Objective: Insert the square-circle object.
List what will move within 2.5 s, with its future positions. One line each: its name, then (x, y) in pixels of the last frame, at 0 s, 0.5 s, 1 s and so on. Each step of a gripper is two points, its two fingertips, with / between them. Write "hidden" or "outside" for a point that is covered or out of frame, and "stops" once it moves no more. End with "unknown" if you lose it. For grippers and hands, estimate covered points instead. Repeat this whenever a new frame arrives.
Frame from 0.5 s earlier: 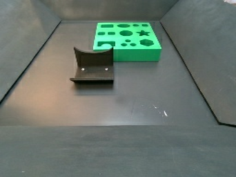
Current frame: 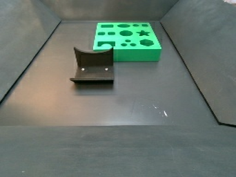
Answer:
red square-circle peg: hidden (138, 6) (141, 11) (143, 14) (142, 18) (139, 20)
robot gripper: outside (129, 2)/(148, 4) (132, 8)/(151, 9) (135, 11)/(153, 12) (133, 15)/(150, 16) (130, 17)/(147, 18)

